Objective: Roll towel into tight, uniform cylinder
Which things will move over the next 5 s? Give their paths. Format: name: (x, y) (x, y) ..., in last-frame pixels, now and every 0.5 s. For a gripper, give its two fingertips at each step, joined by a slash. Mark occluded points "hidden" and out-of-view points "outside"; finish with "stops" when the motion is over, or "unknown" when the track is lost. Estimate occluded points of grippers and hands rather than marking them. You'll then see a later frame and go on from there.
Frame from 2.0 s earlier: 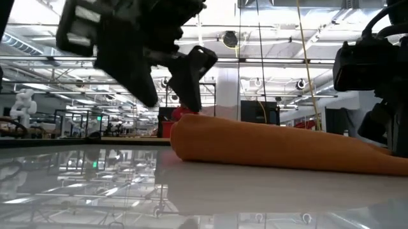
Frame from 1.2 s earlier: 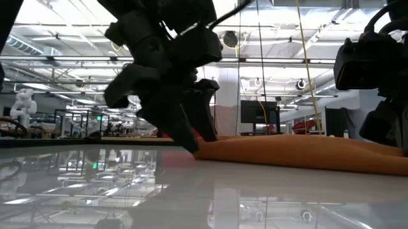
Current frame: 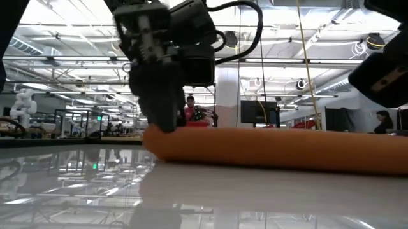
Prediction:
orange towel: (285, 149) (288, 141) (286, 141) (284, 142) (288, 138) (294, 133) (305, 130) (310, 136) (315, 143) (320, 149) (323, 149)
robot's left gripper: (167, 134)/(166, 134) (191, 117)/(191, 117) (190, 127)/(191, 127) (197, 114)/(198, 114) (193, 114)/(193, 114) (223, 96)/(221, 73) (219, 64)/(205, 56) (230, 93)/(212, 97) (252, 106)/(241, 118) (250, 136)/(232, 152) (242, 154)/(233, 162)
robot's right gripper: outside outside/(389, 108) outside/(398, 126) outside/(374, 155) (379, 160)/(378, 160) (405, 116)/(405, 116) (400, 102)/(400, 102) outside outside outside outside

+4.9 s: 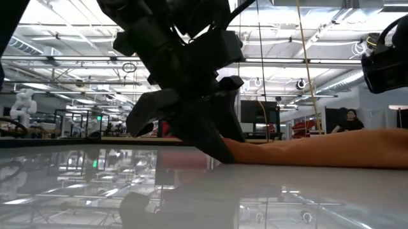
orange towel: (323, 150) (324, 148) (307, 145) (293, 142) (289, 144) (287, 144) (285, 145) (303, 142) (311, 134) (319, 141) (319, 144)
robot's left gripper: (245, 151)/(230, 165) (230, 162)/(228, 163) (218, 144)/(217, 142) (211, 118)/(209, 115) (206, 139)/(205, 135) (209, 141)/(209, 137) (209, 138)/(209, 134) (224, 128)/(219, 104) (233, 98)/(213, 95) (250, 103)/(235, 111) (259, 121)/(246, 132)
robot's right gripper: outside outside outside outside/(388, 151) outside/(373, 131) outside/(377, 152) (394, 170)/(392, 169) outside outside outside outside

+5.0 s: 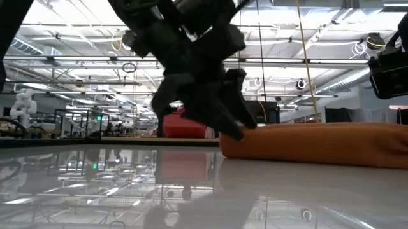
orange towel: (319, 144) (321, 146) (318, 147) (311, 145) (292, 145) (265, 145) (238, 145) (226, 144) stops
robot's left gripper: (259, 121)/(246, 132) (251, 139)/(243, 144) (236, 159)/(231, 161) (218, 167)/(214, 169) (222, 151)/(219, 151) (197, 156)/(193, 154) (190, 148)/(189, 147) (182, 145)/(180, 142) (191, 101)/(188, 88) (172, 14)/outside (125, 61)/(127, 44)
robot's right gripper: outside outside outside (397, 58)/(380, 87) (359, 102)/(347, 113) (327, 155)/(326, 156) (291, 153)/(291, 154) (281, 141)/(281, 143) (279, 68)/(278, 79) (331, 3)/(323, 19) (343, 24)/(335, 38)

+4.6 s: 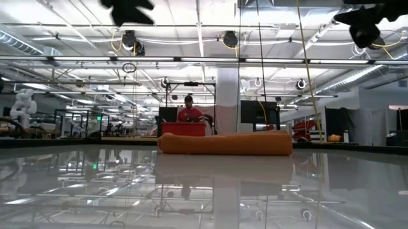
robot's left gripper: (159, 19)/(158, 5) (122, 69)/(123, 53) (110, 93)/(113, 77) (107, 95)/(108, 81) stops
robot's right gripper: (340, 3)/(331, 19) (339, 33)/(331, 46) (327, 60)/(321, 71) stops

